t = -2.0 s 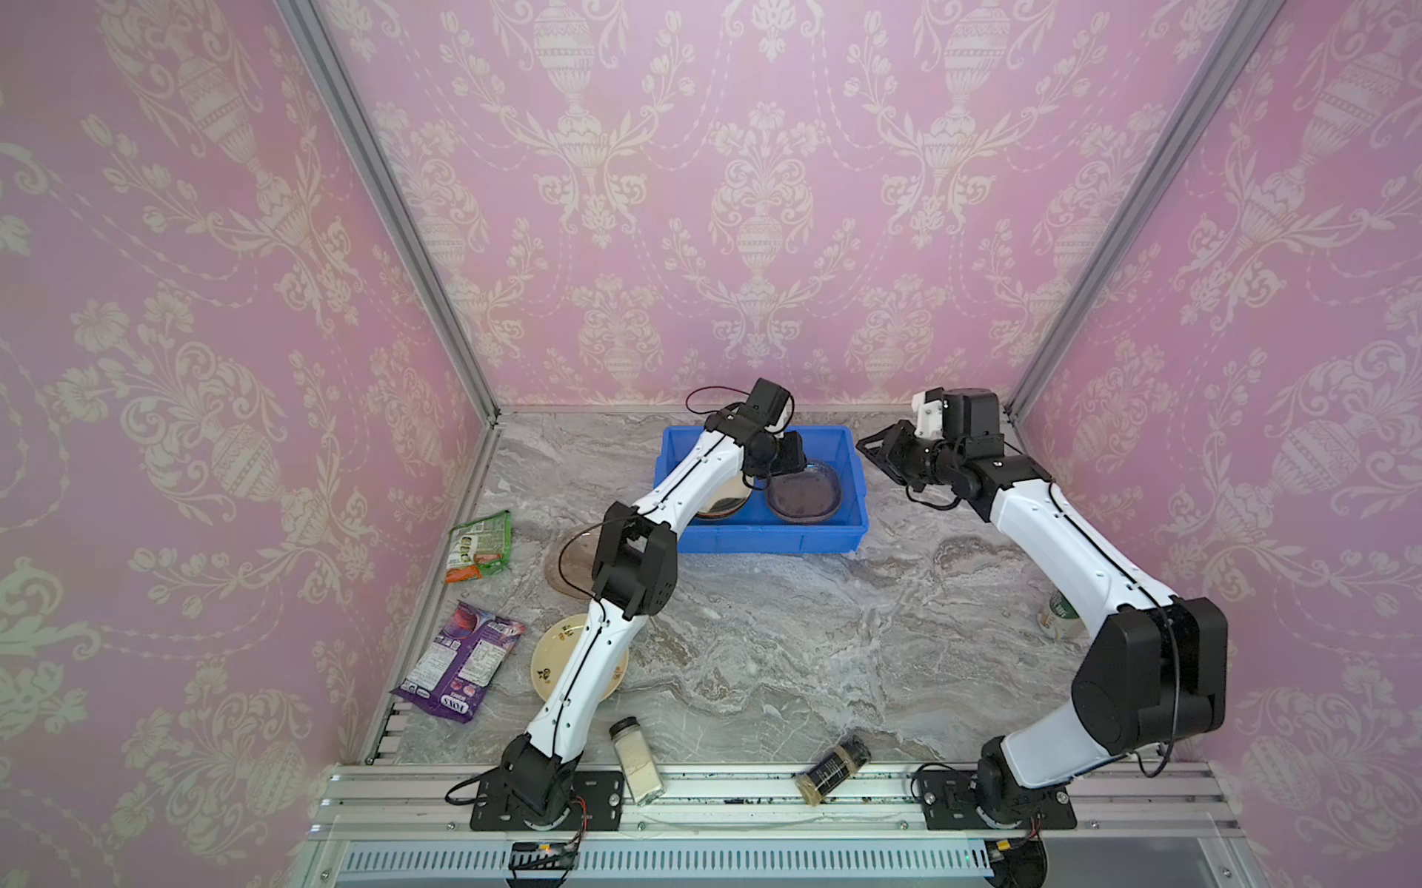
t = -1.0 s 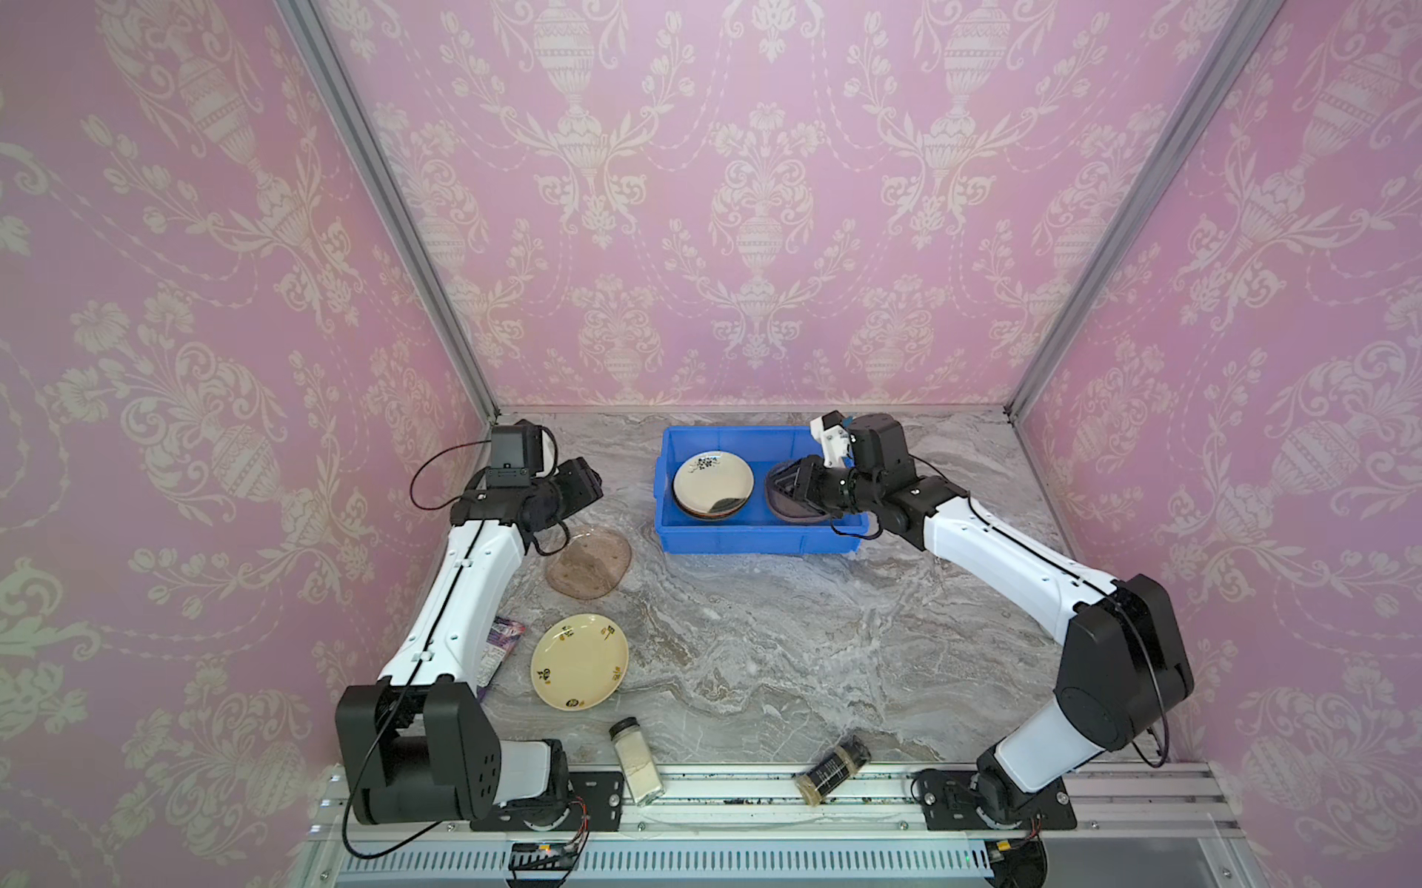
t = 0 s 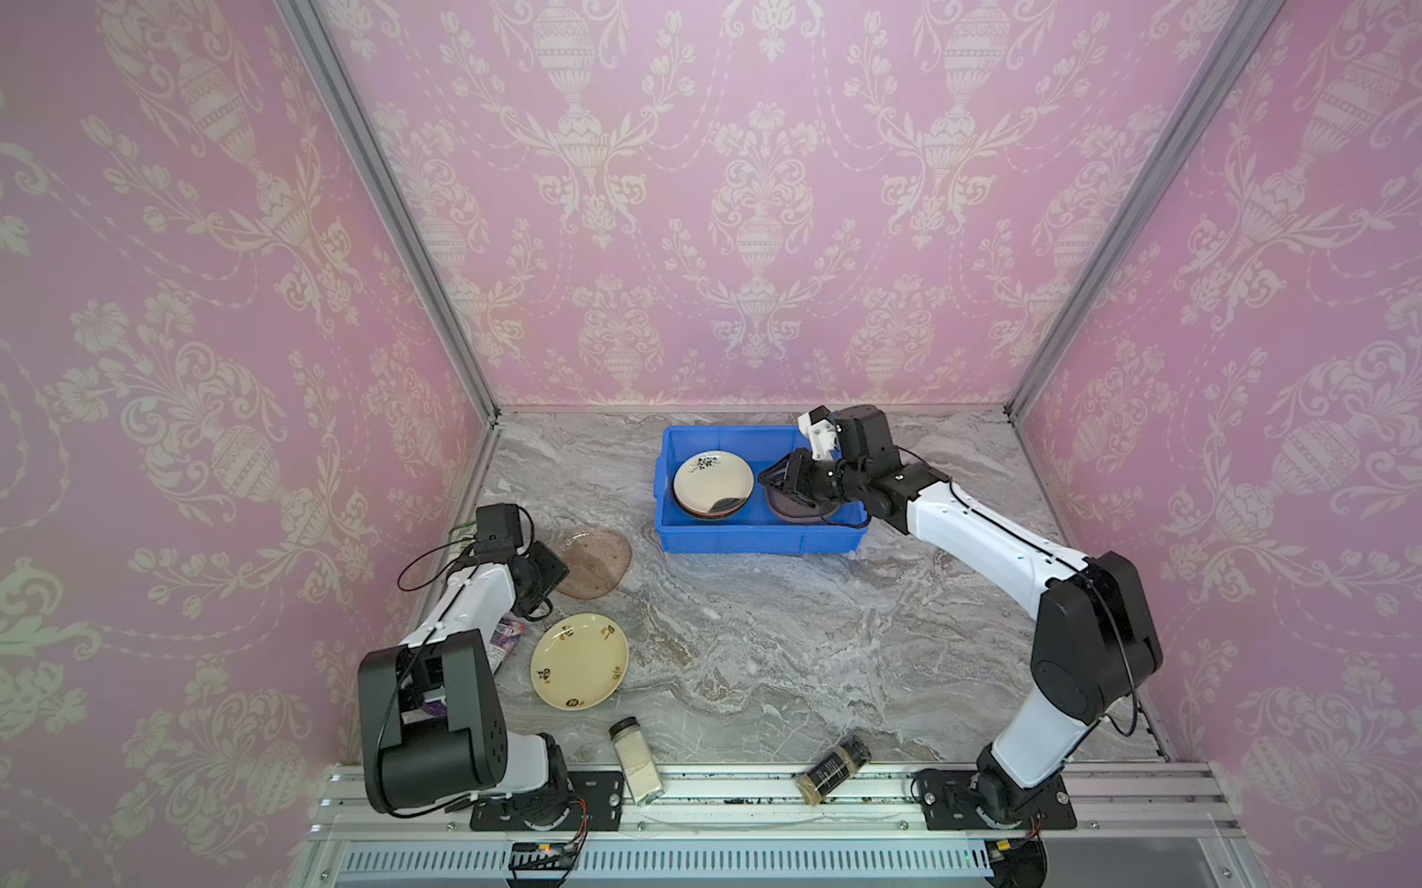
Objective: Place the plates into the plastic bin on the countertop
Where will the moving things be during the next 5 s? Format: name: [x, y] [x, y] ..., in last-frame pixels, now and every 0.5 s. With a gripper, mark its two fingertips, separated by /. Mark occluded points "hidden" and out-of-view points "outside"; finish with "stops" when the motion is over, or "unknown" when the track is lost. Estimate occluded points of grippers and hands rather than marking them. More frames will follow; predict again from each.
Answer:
translucent brown plate: [587, 564] [587, 564] [587, 547] [598, 471] [682, 432] [804, 439] [806, 471] [807, 481] stops
robot's left gripper: [542, 591]/[561, 570] [548, 587]/[561, 572] [553, 572]/[554, 570] [531, 506]/[532, 505] [675, 387]/[676, 387] [769, 424]/[770, 424] [771, 458]/[772, 458] [777, 462]/[779, 462] [762, 458]/[790, 463] [764, 443]/[794, 448] [691, 450]/[727, 448]
robot's right gripper: [759, 477]/[767, 482] [756, 476]/[764, 481] [757, 474]/[765, 479] [789, 449]/[797, 454] [846, 423]/[854, 428] [883, 441]/[892, 448] [884, 444]/[893, 450] [883, 449]/[892, 456] [881, 450]/[889, 457] [866, 452]/[874, 458] [738, 530]/[748, 533]

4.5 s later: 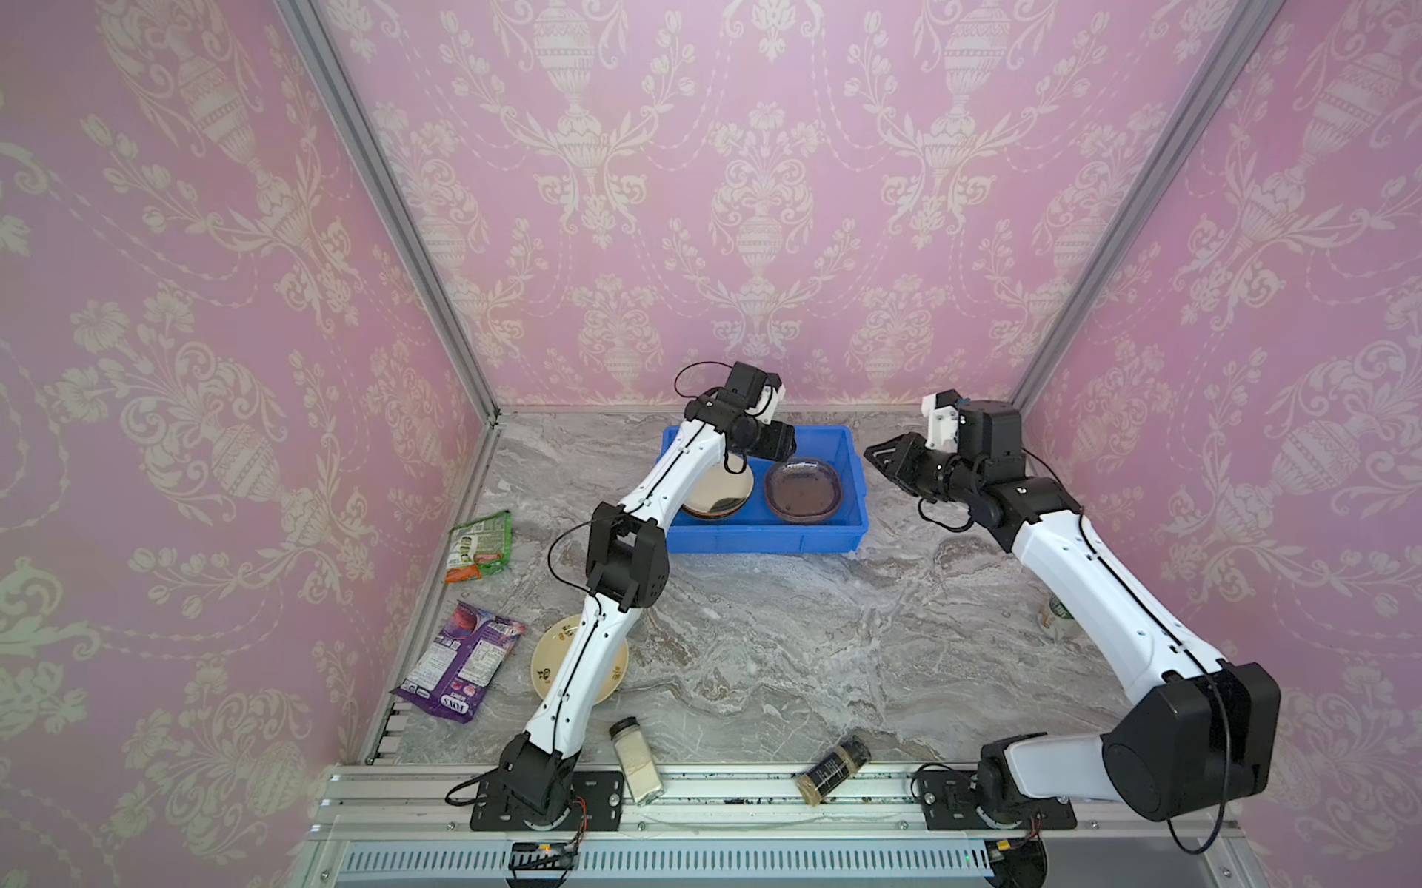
yellow patterned plate: [580, 662] [580, 662] [580, 662] [580, 662] [580, 662] [580, 662] [594, 653] [618, 639] [642, 625] [692, 538] [723, 472]
robot's left gripper: [764, 443]/[794, 448] [691, 450]/[727, 448] [601, 507]/[635, 491] [578, 538]/[608, 516] [572, 545]/[599, 521] [571, 545]/[597, 521] [571, 546]/[597, 521] [572, 547]/[598, 523] [571, 547]/[598, 521] [605, 498]/[636, 479] [652, 485]/[684, 471]
robot's right gripper: [866, 452]/[874, 458] [738, 530]/[748, 533] [668, 617]/[679, 618] [633, 652]/[647, 652] [624, 654]/[636, 654] [615, 650]/[626, 650] [616, 649]/[622, 649] [618, 648]/[620, 648] [650, 635]/[651, 634] [742, 526]/[743, 526] [763, 480]/[765, 481]

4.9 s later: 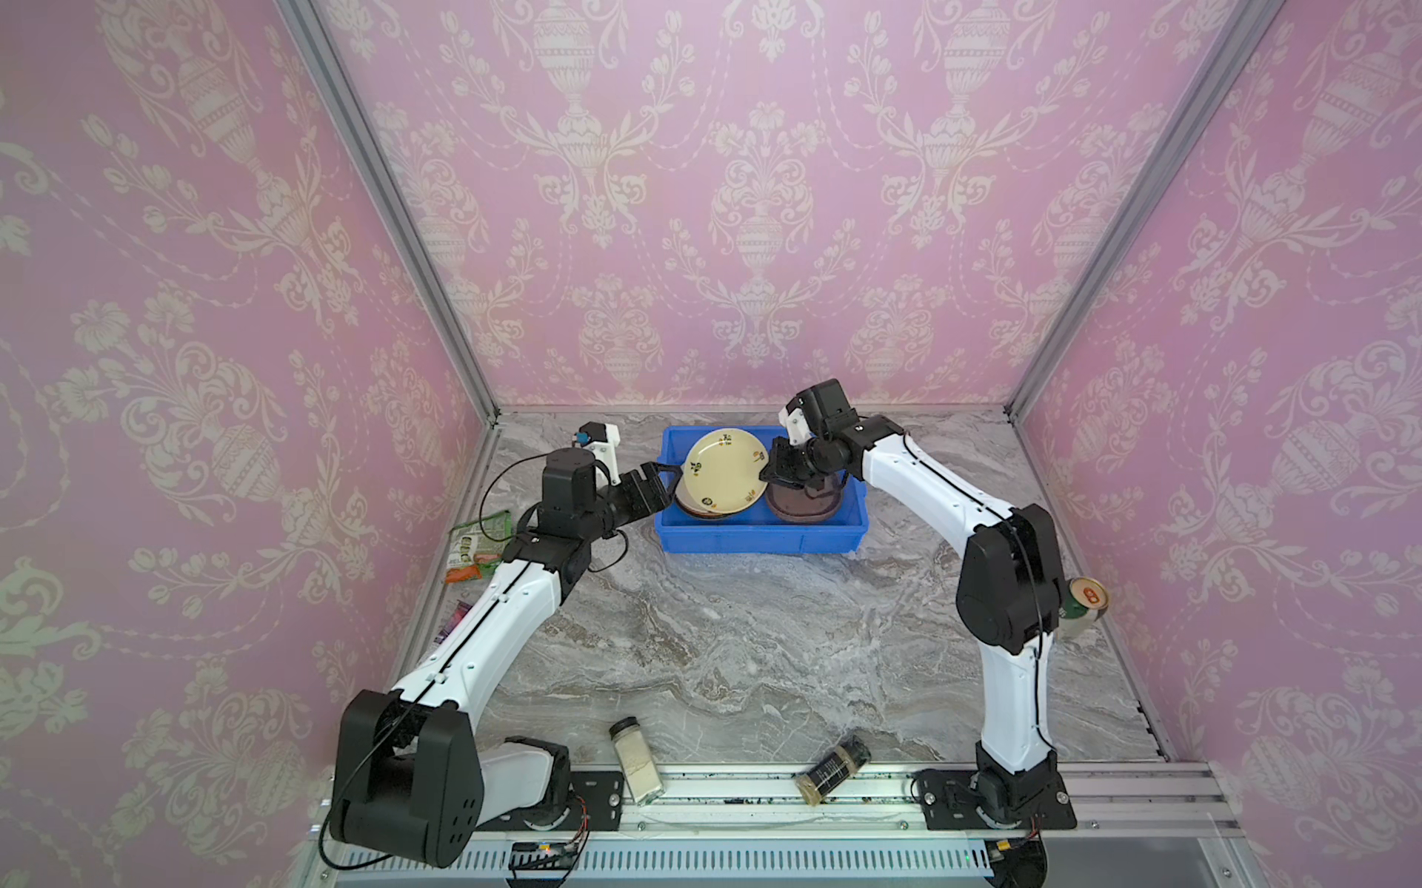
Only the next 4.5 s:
robot's left gripper: [648, 485]/[680, 472] [675, 485]/[707, 473] [677, 481]/[709, 470] [677, 482]/[709, 470] [678, 484]/[710, 472] [655, 482]/[703, 475] [588, 506]/[647, 507] [508, 562]/[564, 546] [530, 543]/[584, 533] [532, 541]/[586, 532]
robot's right gripper: [761, 476]/[763, 476] [750, 479]/[752, 480] [749, 481]/[759, 486] [746, 481]/[748, 482] [734, 478]/[734, 478] [801, 425]/[824, 434] [889, 490]/[947, 499] [894, 511]/[954, 517] [905, 536]/[962, 536] [915, 529]/[970, 533]

